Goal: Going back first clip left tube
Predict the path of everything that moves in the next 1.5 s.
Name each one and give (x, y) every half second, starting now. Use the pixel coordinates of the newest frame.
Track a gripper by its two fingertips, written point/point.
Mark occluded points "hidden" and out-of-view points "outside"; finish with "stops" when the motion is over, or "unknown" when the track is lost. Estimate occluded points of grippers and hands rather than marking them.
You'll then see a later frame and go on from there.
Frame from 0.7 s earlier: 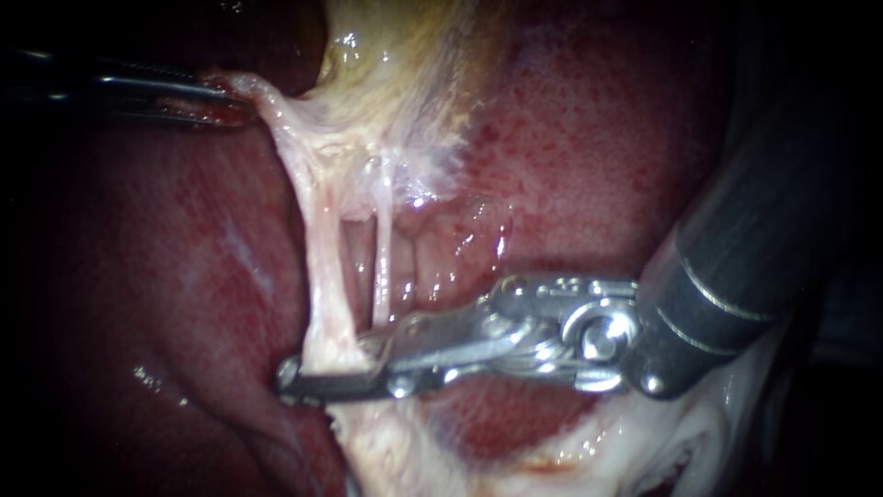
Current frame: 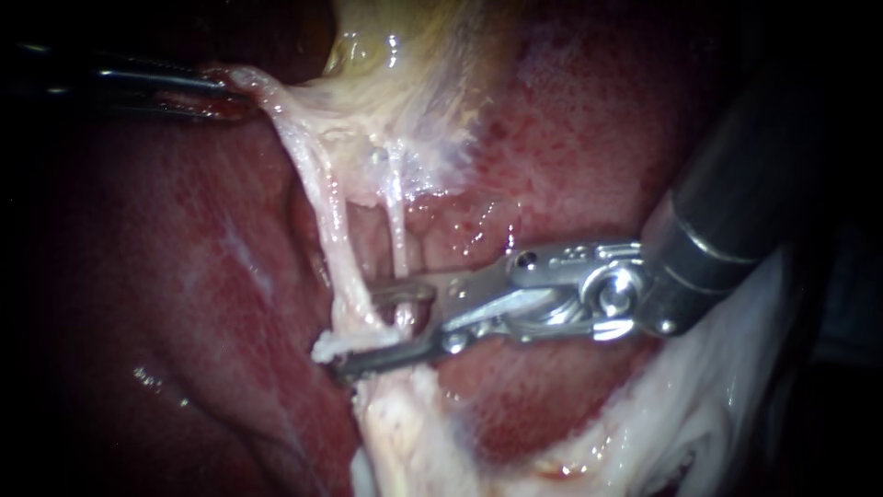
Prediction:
white surgical clip: (356, 342) (355, 344) (357, 345) (385, 363)
gallbladder with pale tubes: (389, 145) (389, 145) (390, 146) (413, 160)
left gripper: (254, 87)/(251, 112) (252, 87)/(250, 113) (258, 88)/(254, 115) (313, 124)/(306, 148)
right gripper: (335, 298)/(334, 371) (465, 271)/(464, 360) (555, 233)/(549, 324) (555, 237)/(549, 329)

